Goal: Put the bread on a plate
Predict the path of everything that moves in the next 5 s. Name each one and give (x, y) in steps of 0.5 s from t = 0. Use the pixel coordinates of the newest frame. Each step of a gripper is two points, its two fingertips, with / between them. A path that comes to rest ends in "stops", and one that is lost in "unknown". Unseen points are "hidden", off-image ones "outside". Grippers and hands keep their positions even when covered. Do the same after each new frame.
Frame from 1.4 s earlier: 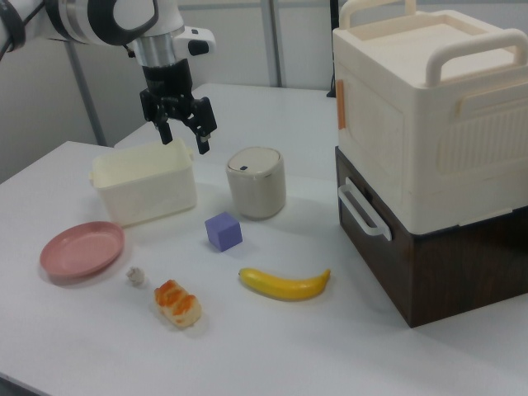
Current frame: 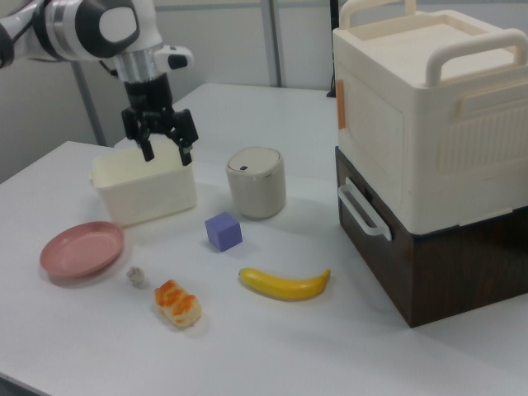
toasted bread roll: (177, 304) (177, 304) (177, 304) (177, 304) (177, 304) (177, 304) (177, 304) (177, 302) (176, 284) (175, 267) (131, 246)
gripper: (189, 164)/(155, 161) (178, 177)/(144, 175) (179, 175)/(144, 173) (176, 183)/(139, 186) (174, 208)/(136, 218) (192, 248)/(157, 270) (189, 271)/(154, 295) (188, 279)/(157, 302) (180, 294)/(174, 299) (174, 262)/(170, 264) (136, 211)/(132, 212)

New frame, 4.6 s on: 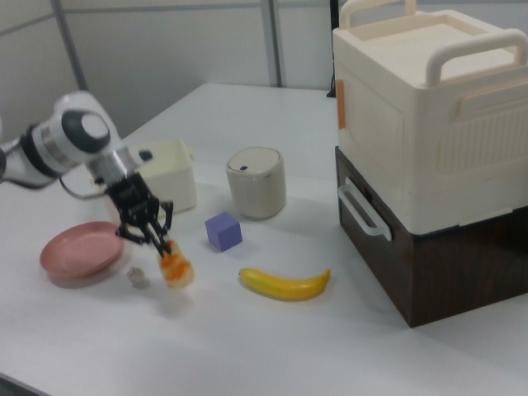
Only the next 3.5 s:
toasted bread roll: (175, 265) (125, 244) (76, 223) (71, 226) (79, 236) (85, 243) stops
gripper: (171, 253)/(167, 255) (130, 210)/(126, 211) (71, 203)/(68, 203) (84, 233)/(78, 233) (95, 219)/(71, 220) (105, 216)/(73, 229) (169, 178)/(133, 184) (199, 147)/(168, 141)

